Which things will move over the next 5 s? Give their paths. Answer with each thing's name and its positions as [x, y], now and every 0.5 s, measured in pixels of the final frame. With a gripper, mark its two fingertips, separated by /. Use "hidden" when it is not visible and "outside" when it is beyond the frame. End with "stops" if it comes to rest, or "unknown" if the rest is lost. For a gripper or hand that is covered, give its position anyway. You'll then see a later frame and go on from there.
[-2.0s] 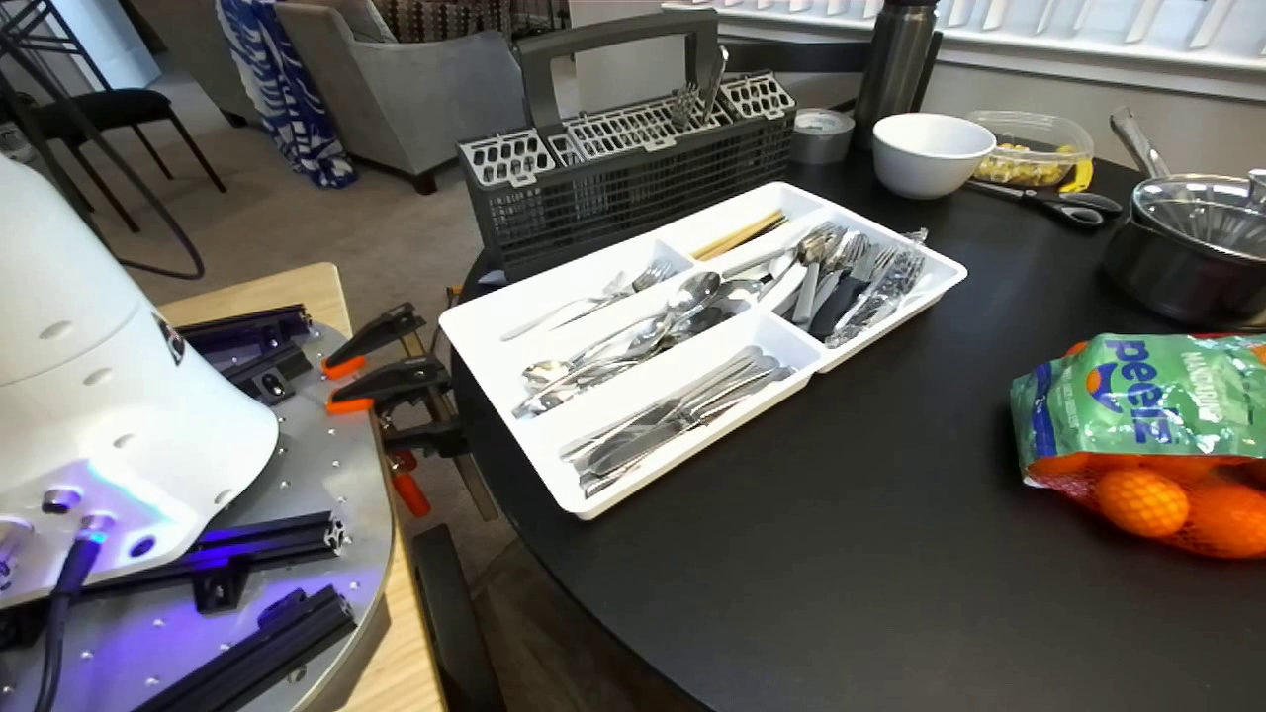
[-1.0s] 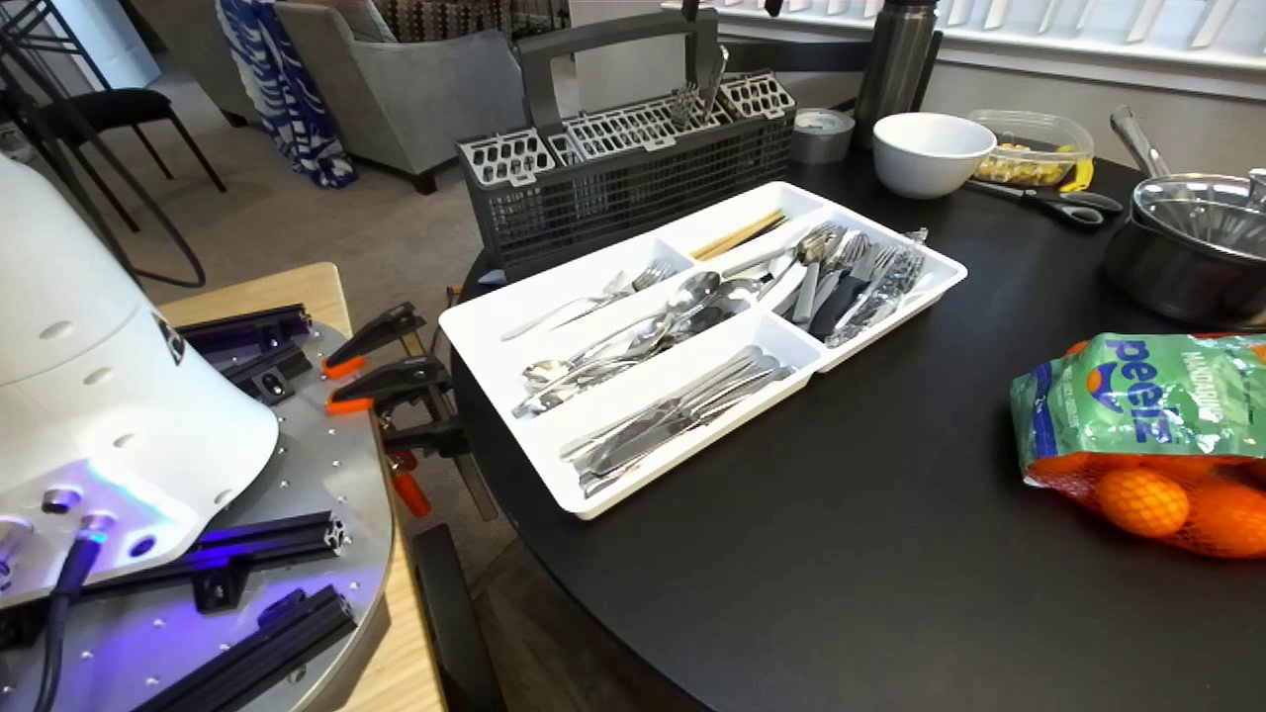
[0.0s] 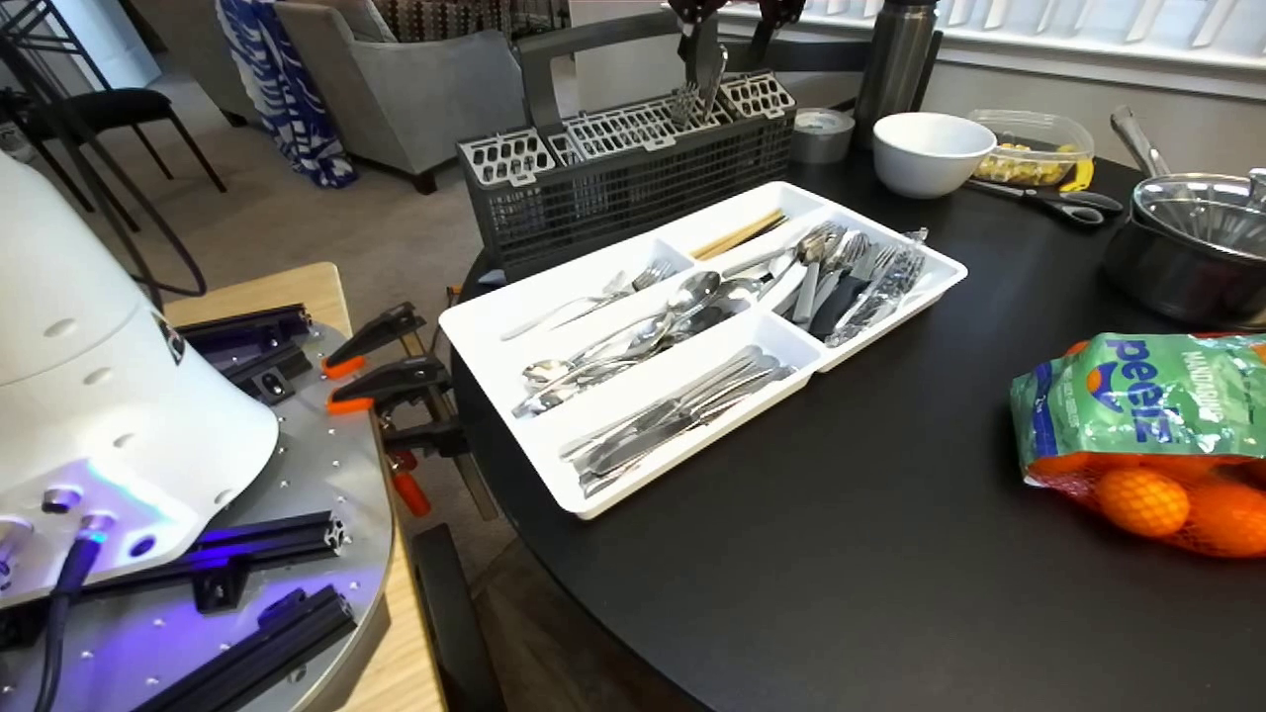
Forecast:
silver table knife: [702, 134] [702, 134] [704, 134] [706, 122] [708, 110] [709, 82] [712, 47] [715, 18] [746, 6] [822, 26] [834, 105]
gripper: [687, 61]/[751, 62] [692, 66]/[746, 67] [703, 75]/[726, 76] [718, 71]/[725, 70] [722, 46]/[727, 45] [719, 26]/[724, 24] outside outside outside outside [866, 14]/[875, 13]

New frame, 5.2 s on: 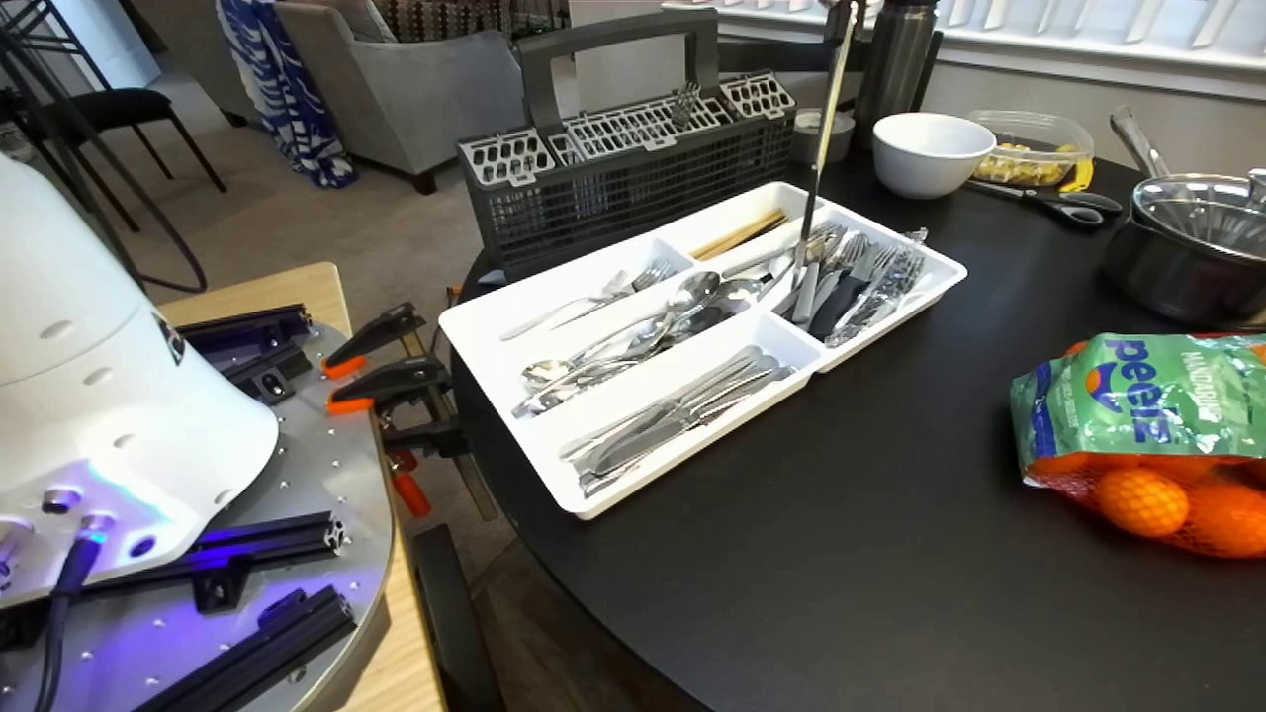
silver table knife: [823, 146] [765, 112] [775, 133] [761, 150] [751, 150] [714, 177] [655, 183] [597, 162] [621, 184] [651, 253] [671, 307]
gripper: [838, 43]/[847, 44] outside [802, 33]/[810, 34] [772, 80]/[780, 81] [770, 48]/[779, 50] [739, 91]/[748, 93] [673, 94]/[682, 99] [636, 67]/[645, 73] [662, 97]/[672, 103] [716, 157]/[726, 163] [728, 215]/[736, 220]

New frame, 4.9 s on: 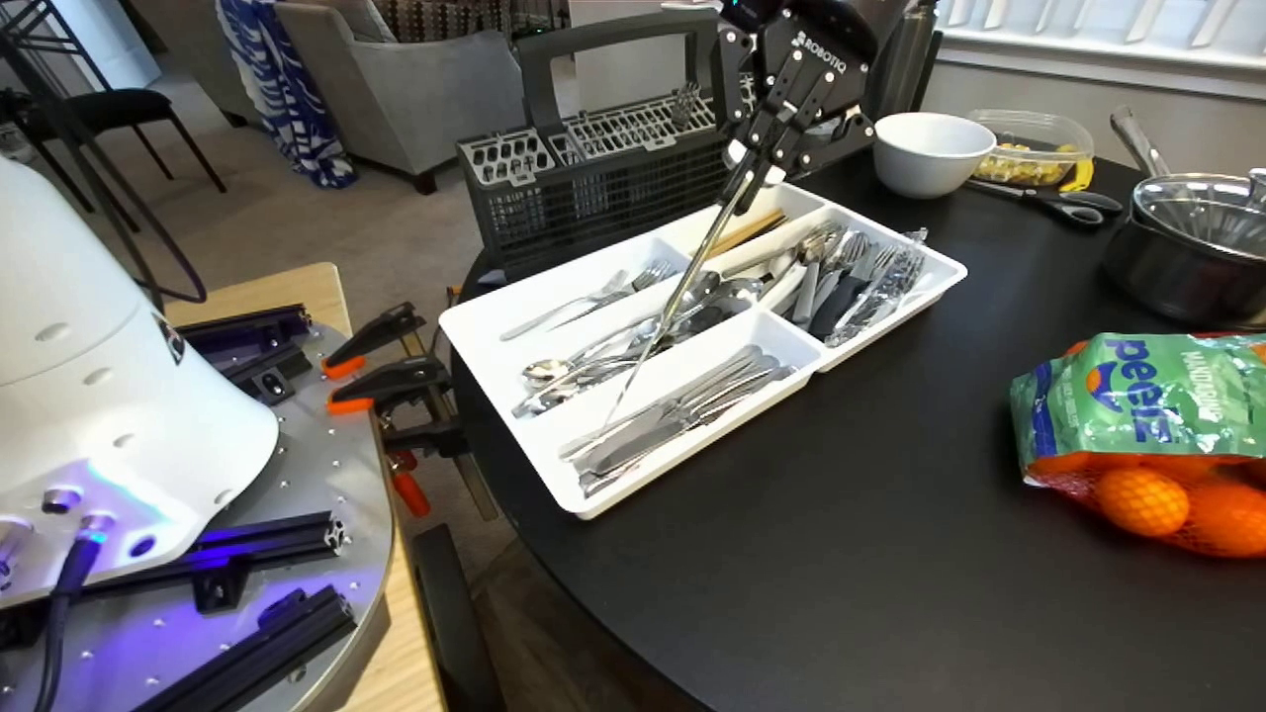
silver table knife: [672, 303] [668, 317] [672, 352] [681, 396] [684, 417] stops
gripper: [727, 206]/[736, 211] [724, 232]/[732, 237] [717, 249]/[726, 255] [695, 233]/[750, 271] [703, 179]/[802, 237] [669, 39]/[781, 71] [620, 29]/[727, 24] [656, 22]/outside [639, 49]/[697, 27] [626, 43]/[671, 43] [658, 63]/[696, 65]

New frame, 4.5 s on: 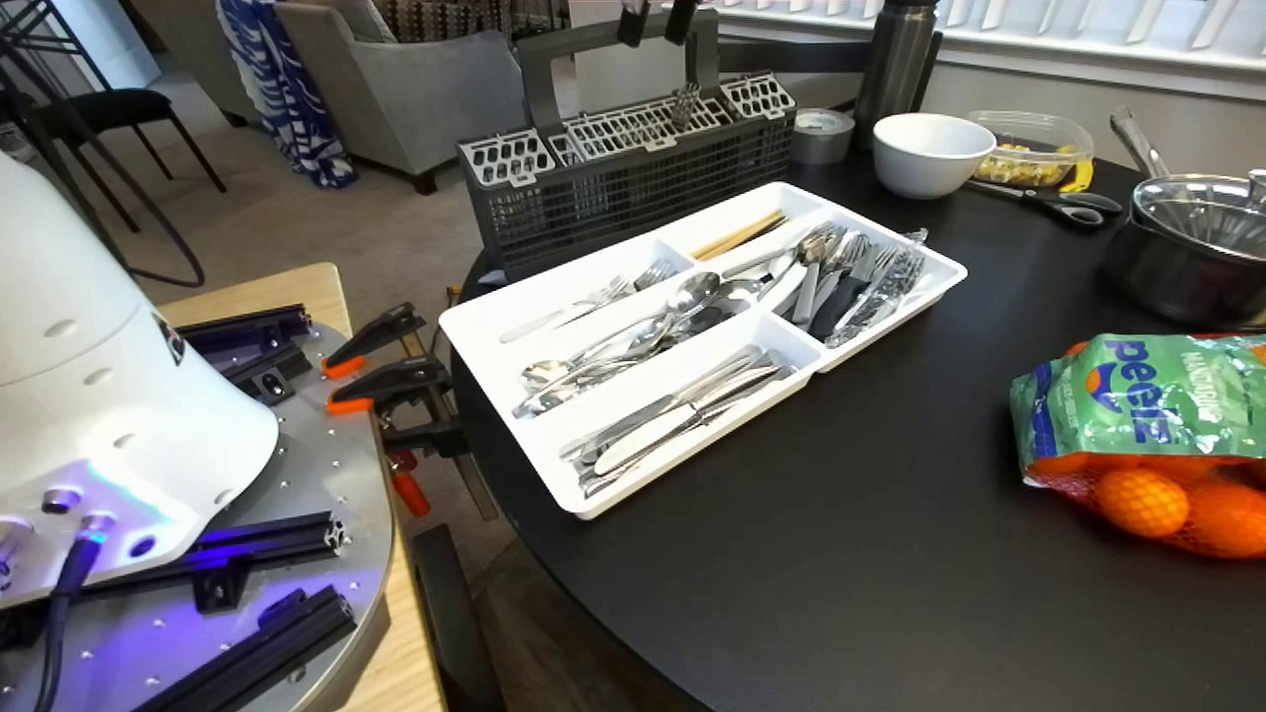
gripper: [629, 45]/[673, 45] [658, 63]/[696, 65] [675, 66]/[710, 66] [671, 67]/[700, 69] [677, 73]/[702, 73] [683, 91]/[706, 91] [671, 99]/[692, 101] [670, 109]/[680, 111] [680, 105]/[681, 105] [680, 103]/[680, 103] [676, 83]/[677, 83]

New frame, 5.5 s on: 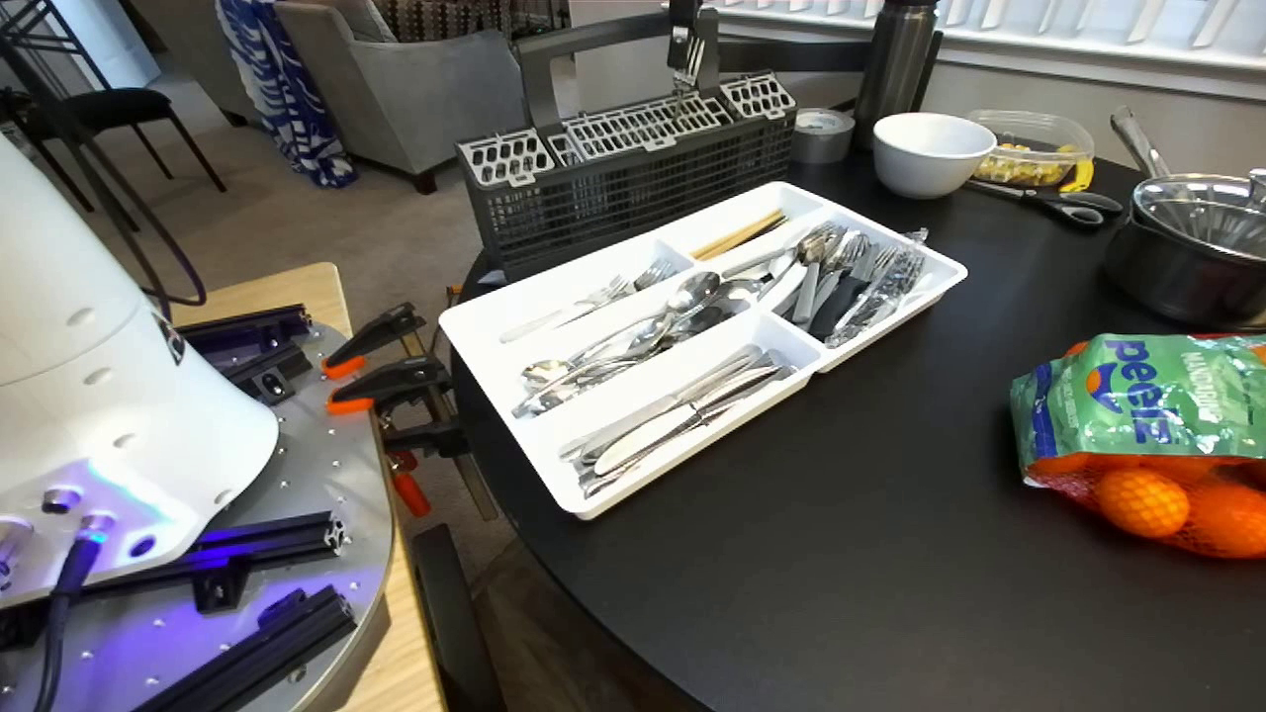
silver spoon: [678, 131] [676, 96] [675, 85] [667, 67] [667, 58] [653, 50] [627, 42] [610, 68] [602, 132] [600, 188] [606, 214]
silver fork: [683, 113] [680, 78] [677, 69] [668, 53] [667, 45] [654, 39] [629, 32] [612, 58] [605, 124] [604, 180] [610, 207]
gripper: [678, 68]/[679, 68] [675, 27]/[676, 27] [670, 21]/[671, 21] [656, 18]/[657, 18] [651, 4]/[653, 5] outside outside outside [601, 74]/[604, 77] [610, 132]/[612, 134] [614, 168]/[616, 170]

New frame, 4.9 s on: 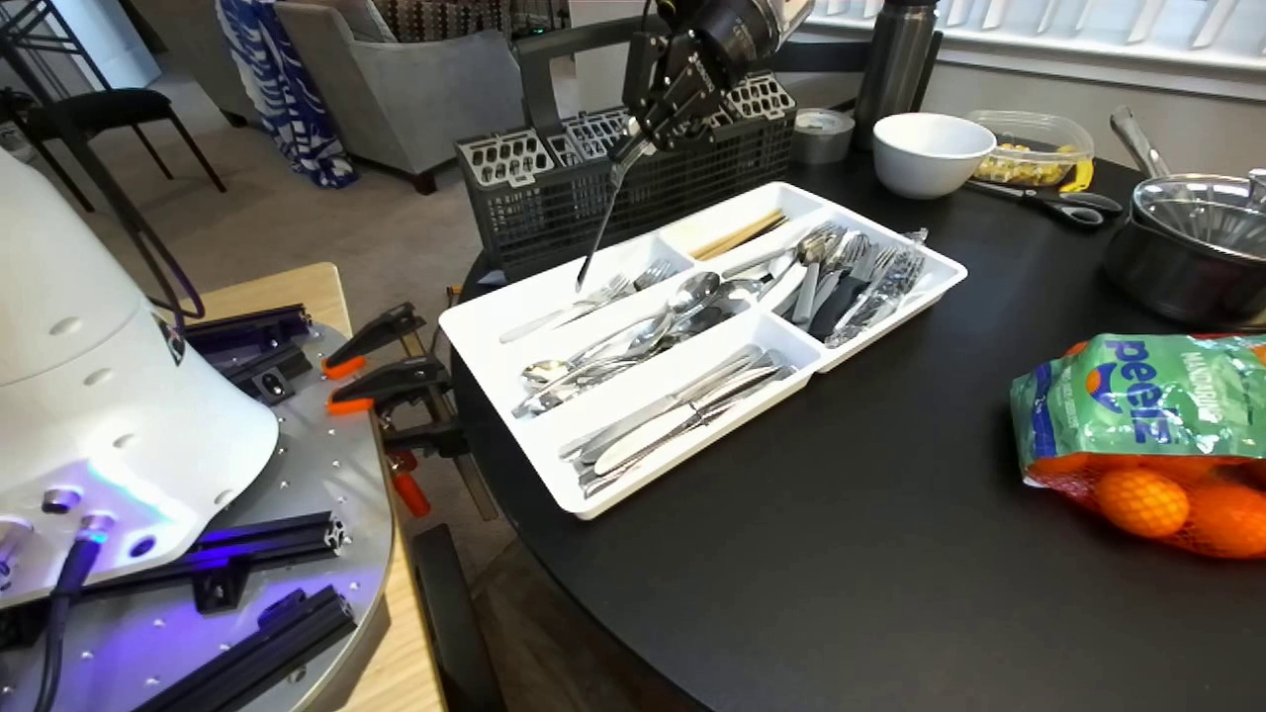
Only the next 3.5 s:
silver spoon: [607, 212] [604, 221] [616, 252] [627, 279] stops
silver fork: [611, 204] [608, 215] [609, 256] [611, 291] stops
gripper: [616, 162]/[618, 164] [612, 174]/[614, 176] [605, 172]/[616, 185] [596, 152]/[631, 197] [609, 136]/[659, 195] [650, 84]/[709, 126] outside outside

